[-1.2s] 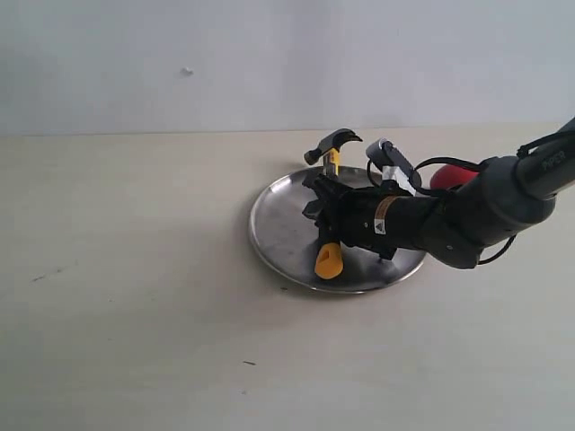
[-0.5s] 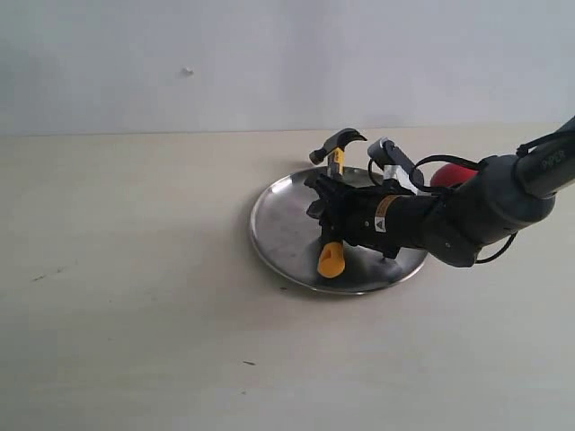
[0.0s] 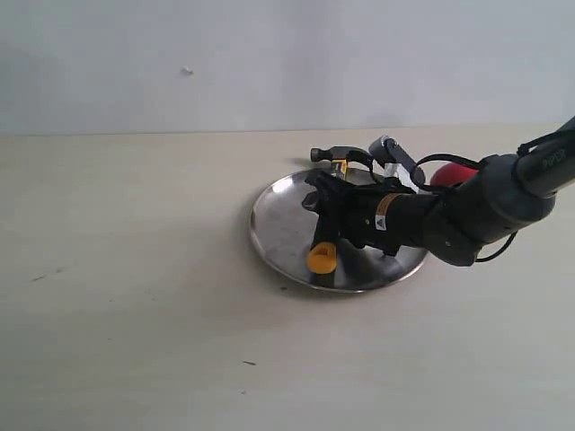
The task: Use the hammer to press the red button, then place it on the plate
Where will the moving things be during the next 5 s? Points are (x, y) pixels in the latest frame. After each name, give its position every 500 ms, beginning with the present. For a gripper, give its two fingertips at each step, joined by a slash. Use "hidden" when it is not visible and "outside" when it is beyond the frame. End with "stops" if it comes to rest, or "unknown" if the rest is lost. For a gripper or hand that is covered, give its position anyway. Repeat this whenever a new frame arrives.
robot's right gripper: (306, 200)/(329, 221) (323, 178)/(352, 201) (391, 188)/(399, 188) (480, 248)/(481, 248) outside outside outside outside stops

